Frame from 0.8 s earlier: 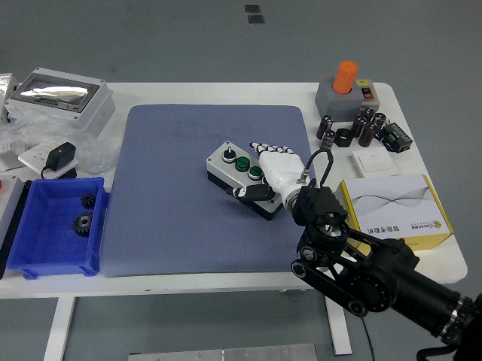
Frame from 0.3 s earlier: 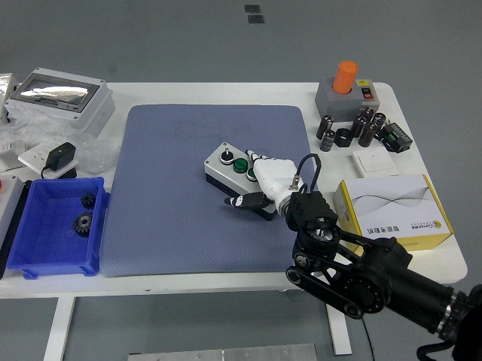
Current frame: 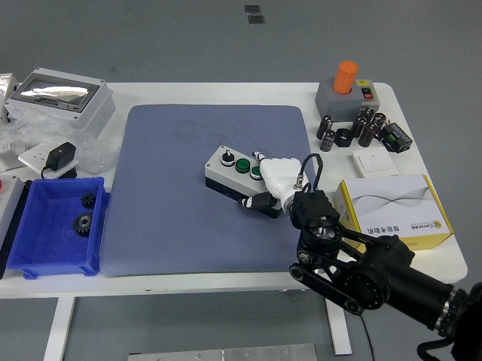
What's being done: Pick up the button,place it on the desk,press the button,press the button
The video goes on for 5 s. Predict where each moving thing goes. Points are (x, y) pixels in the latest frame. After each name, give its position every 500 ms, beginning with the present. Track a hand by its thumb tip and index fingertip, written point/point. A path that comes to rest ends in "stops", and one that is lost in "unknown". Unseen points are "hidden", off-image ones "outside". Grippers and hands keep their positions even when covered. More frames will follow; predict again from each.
grey push-button control box: (246, 181) (242, 179) (215, 186) (197, 202) (203, 207) (212, 205) (215, 205) stops
white five-fingered robot hand: (242, 202)/(254, 153) (239, 199)/(250, 153) (219, 209)/(218, 160) (206, 224)/(194, 175) (209, 227)/(201, 179) (215, 225)/(212, 178) (220, 226)/(215, 179) (219, 226)/(215, 180) (225, 225)/(212, 176) (240, 201)/(231, 139) (246, 181)/(240, 118)
human hand on the right: outside outside outside (150, 18)/(158, 25) (158, 38)/(166, 44) (162, 64)/(169, 68) (93, 68)/(99, 71) outside outside outside outside

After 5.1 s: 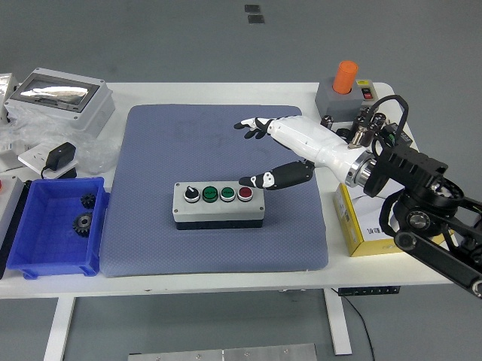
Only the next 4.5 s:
white five-fingered robot hand: (240, 181)/(234, 126) (224, 183)/(233, 166) (230, 195)/(236, 186) (218, 202)/(230, 189) (218, 202)/(230, 190) (222, 150)/(220, 147) (270, 117)/(262, 115) (284, 96)/(274, 90) (280, 90)/(265, 83) (292, 80)/(276, 76)

